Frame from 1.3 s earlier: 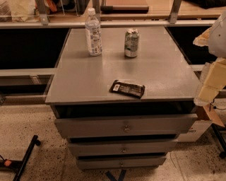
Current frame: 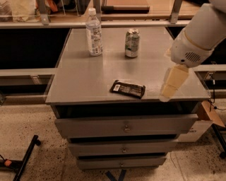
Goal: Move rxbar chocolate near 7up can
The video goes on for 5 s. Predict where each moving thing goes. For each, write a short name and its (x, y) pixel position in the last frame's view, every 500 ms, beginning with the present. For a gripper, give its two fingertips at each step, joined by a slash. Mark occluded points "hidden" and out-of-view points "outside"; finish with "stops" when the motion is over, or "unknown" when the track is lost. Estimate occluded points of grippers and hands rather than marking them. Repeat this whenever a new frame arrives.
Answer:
black rxbar chocolate bar: (127, 89) (127, 89) (127, 89) (127, 89) (127, 89) (127, 89) (127, 89) (127, 89) (128, 88) (130, 84) (134, 77)
robot gripper: (163, 99)/(165, 54) (152, 101)/(156, 59) (141, 102)/(147, 63) (139, 104)/(145, 68) (137, 105)/(144, 73) (137, 100)/(141, 80) (137, 99)/(139, 83) (138, 99)/(140, 84) (138, 95)/(141, 82) (140, 88)/(142, 78) (143, 82)/(145, 72)

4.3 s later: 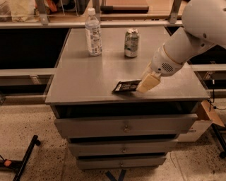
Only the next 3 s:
black rxbar chocolate bar: (129, 86) (133, 79) (136, 72) (141, 66) (146, 61) (148, 58) (148, 59)
robot gripper: (139, 90)/(141, 80) (142, 84)/(144, 74) (145, 77)/(148, 67) (149, 71)/(152, 62) (152, 67)/(155, 58) (154, 64)/(157, 56) (153, 64)/(157, 56)

